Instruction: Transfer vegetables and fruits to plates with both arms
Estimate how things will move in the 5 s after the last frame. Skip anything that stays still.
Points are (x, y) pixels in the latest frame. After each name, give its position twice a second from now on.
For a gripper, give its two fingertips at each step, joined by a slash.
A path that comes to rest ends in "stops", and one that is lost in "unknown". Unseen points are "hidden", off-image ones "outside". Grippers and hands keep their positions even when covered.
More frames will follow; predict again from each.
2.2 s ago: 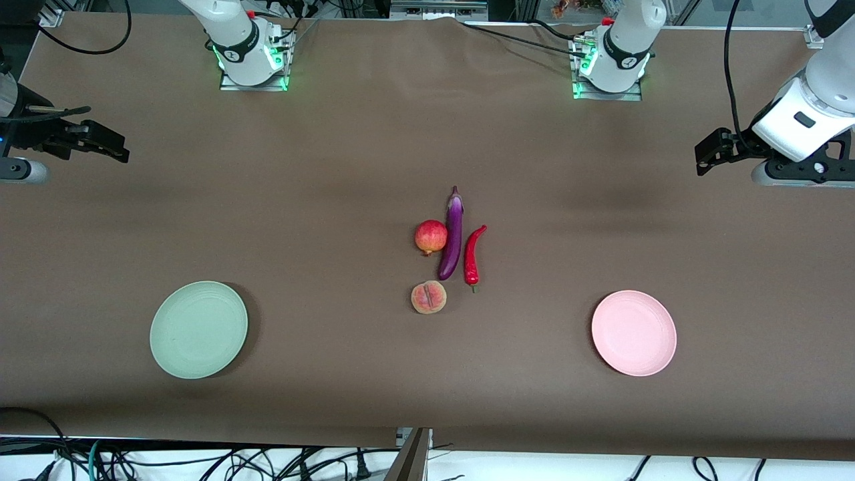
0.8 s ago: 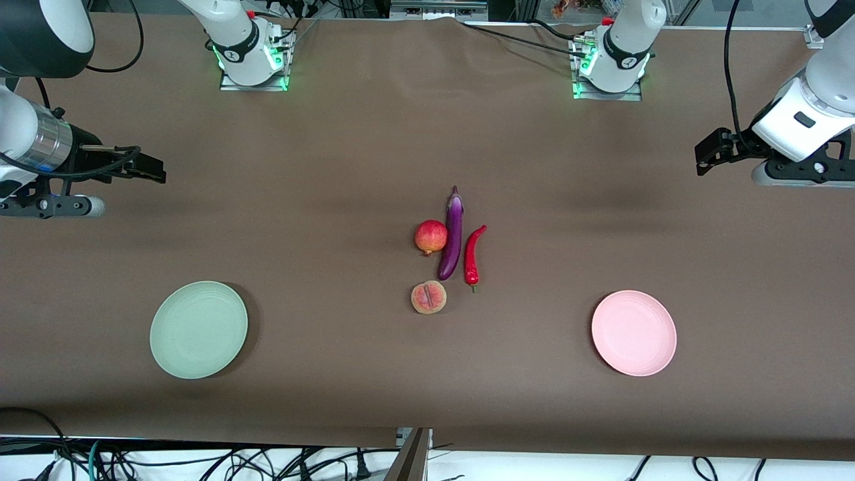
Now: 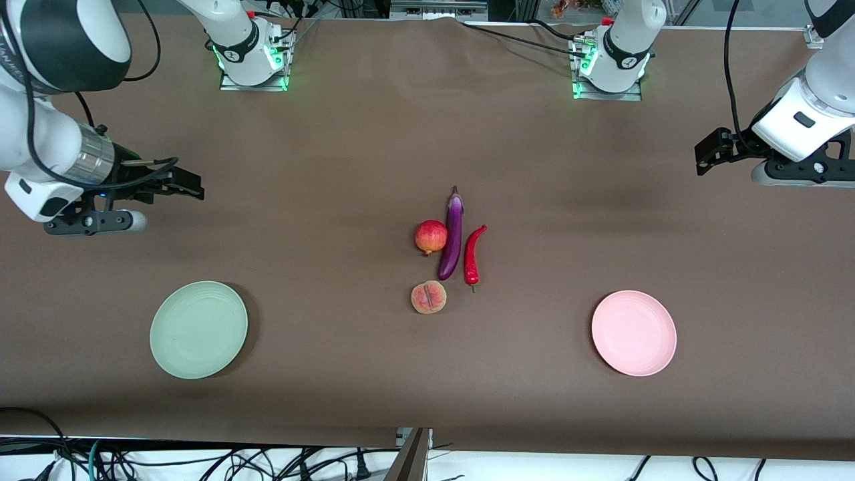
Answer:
red chili pepper: (472, 257) (472, 257) (472, 257) (472, 257) (472, 257) (472, 257) (476, 262) (480, 266) (516, 282) (602, 318) (653, 346)
robot's left gripper: (700, 170)/(755, 172) (686, 167)/(739, 169) (625, 182)/(669, 188) (538, 209)/(576, 221) (484, 223)/(516, 239) (474, 233)/(495, 245) (468, 231)/(487, 242) (474, 241)/(480, 244) (505, 268)/(512, 271) (592, 290)/(599, 293) (648, 320)/(656, 323)
robot's right gripper: (153, 199)/(200, 196) (182, 212)/(229, 205) (246, 239)/(288, 236) (291, 253)/(330, 253) (319, 255)/(358, 256) (349, 250)/(386, 250) (379, 241)/(414, 241) (388, 241)/(422, 242) (400, 238)/(432, 241) (405, 240)/(437, 242) (416, 242)/(443, 243)

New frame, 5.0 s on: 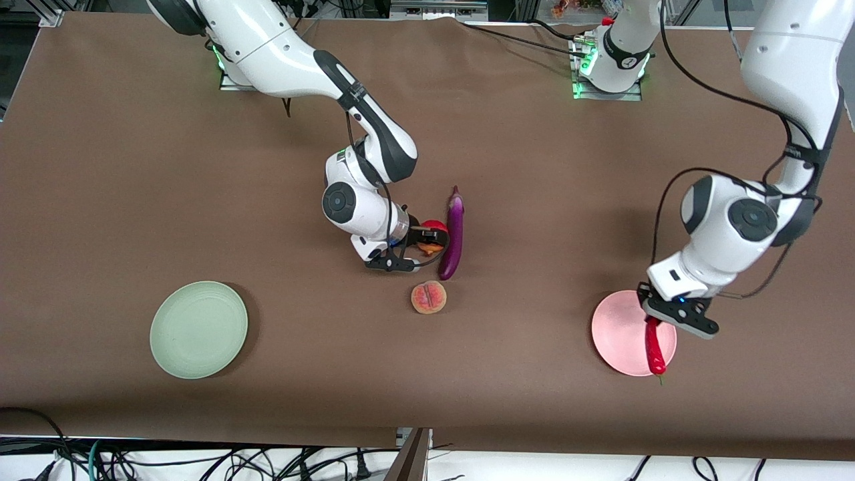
red pomegranate: (432, 237) (428, 242) (306, 273) (223, 300) (203, 307) (193, 309) stops
purple eggplant: (453, 235) (452, 235) (448, 235) (448, 235) (448, 235) (449, 235) (458, 241) (471, 248) (556, 282) (589, 298) (619, 312)
red chili pepper: (653, 346) (635, 347) (626, 340) stops
robot's left gripper: (647, 318)/(655, 322) (634, 324)/(641, 328) (620, 316)/(632, 323) (614, 292)/(649, 315) (530, 261)/(568, 273) (443, 229)/(477, 240) (442, 224)/(466, 231) (462, 238)/(475, 240) (541, 264)/(556, 264) (643, 291)/(660, 293) (645, 304)/(659, 306)
robot's right gripper: (415, 242)/(443, 243) (413, 248)/(438, 249) (294, 278)/(325, 275) (198, 310)/(228, 301) (175, 326)/(204, 315) (163, 332)/(199, 317) (234, 325)/(269, 314) (310, 309)/(344, 306) (387, 304)/(420, 304) (411, 299)/(444, 297) (420, 303)/(447, 300)

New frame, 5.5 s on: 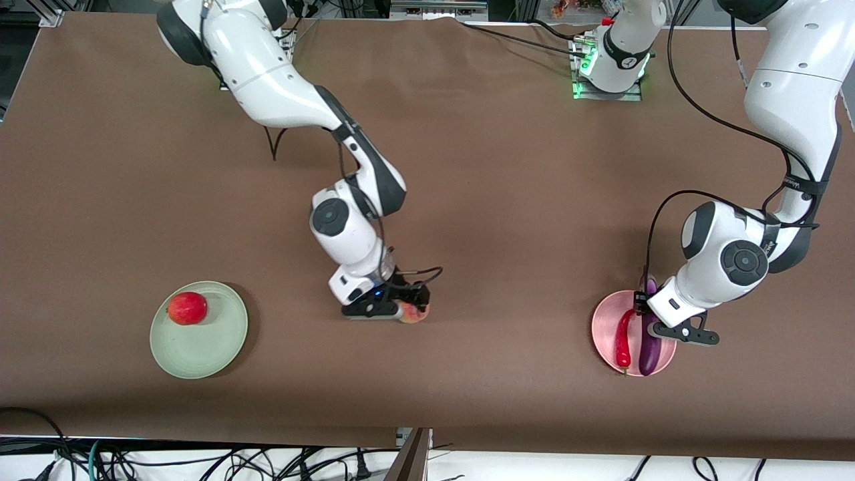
pink-yellow peach: (412, 307) (306, 314) (224, 321) (216, 327) (209, 333) (209, 336) (216, 338) stops
robot's left gripper: (639, 312)/(657, 315) (640, 310)/(680, 317) (669, 266)/(716, 270) (686, 206)/(740, 209) (703, 188)/(757, 190) (700, 171)/(752, 173) stops
robot's right gripper: (393, 311)/(421, 310) (279, 325)/(309, 323) (207, 324)/(234, 314) (207, 326)/(234, 313) (190, 334)/(223, 319) (169, 318)/(207, 303) (155, 261)/(200, 255) (92, 197)/(146, 193) (64, 158)/(119, 159) (74, 145)/(128, 145) (75, 147)/(129, 147)

